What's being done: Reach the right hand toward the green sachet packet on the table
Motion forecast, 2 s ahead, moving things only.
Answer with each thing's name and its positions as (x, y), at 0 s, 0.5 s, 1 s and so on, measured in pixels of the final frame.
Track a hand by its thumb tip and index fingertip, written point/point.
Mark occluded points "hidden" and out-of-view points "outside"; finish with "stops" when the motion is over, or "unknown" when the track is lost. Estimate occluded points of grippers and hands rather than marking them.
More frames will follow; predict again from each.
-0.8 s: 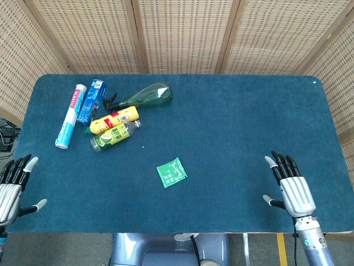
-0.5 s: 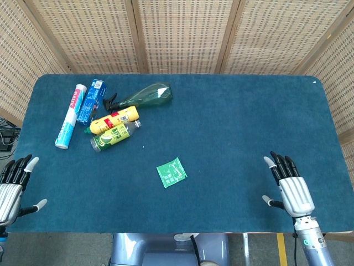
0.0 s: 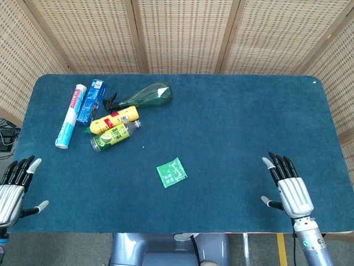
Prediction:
left robot hand: (48, 202)/(40, 160) (45, 201)/(36, 158) (44, 200)/(34, 157) stops
right robot hand: (262, 197)/(263, 158) (255, 194)/(256, 155) (228, 196)/(216, 161) (197, 198)/(182, 177) (195, 198)/(179, 177)

